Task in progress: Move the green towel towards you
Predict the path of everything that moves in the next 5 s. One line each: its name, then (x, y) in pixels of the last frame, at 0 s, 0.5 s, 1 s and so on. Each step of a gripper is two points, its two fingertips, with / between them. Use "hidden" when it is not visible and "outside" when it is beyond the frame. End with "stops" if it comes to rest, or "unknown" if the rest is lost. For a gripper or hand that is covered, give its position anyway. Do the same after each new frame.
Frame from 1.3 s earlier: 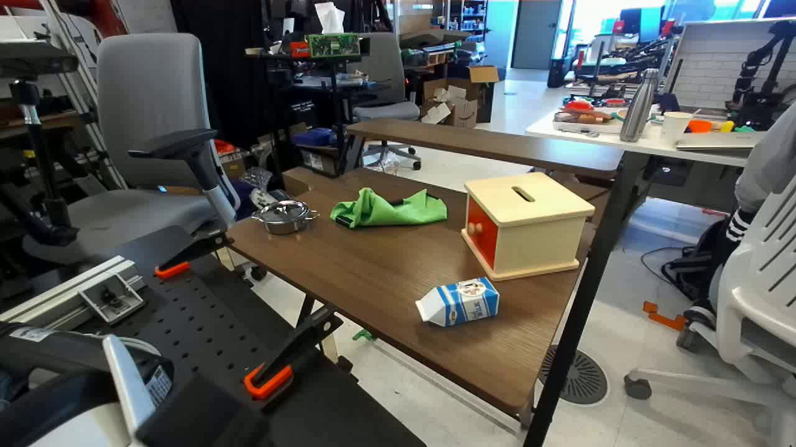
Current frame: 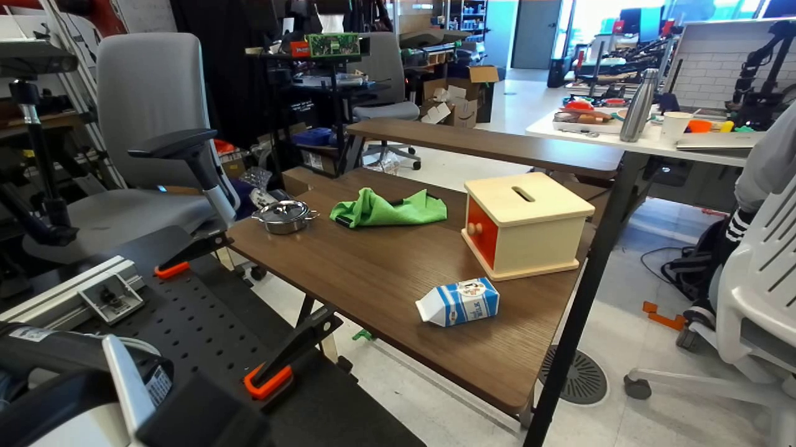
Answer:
green towel: (389, 210) (389, 210) (389, 210) (389, 210) (389, 210) (389, 211) (386, 214) (381, 217) (369, 232) (362, 248) (366, 257)
gripper: (333, 12)/(268, 30) (370, 107)/(317, 108) (384, 150)/(340, 147) (392, 183)/(353, 180) (396, 212)/(357, 208) (397, 222)/(359, 220) (396, 223)/(358, 221) (389, 230)/(350, 228) (377, 245)/(334, 243) (368, 268)/(322, 263) (373, 277)/(326, 271)

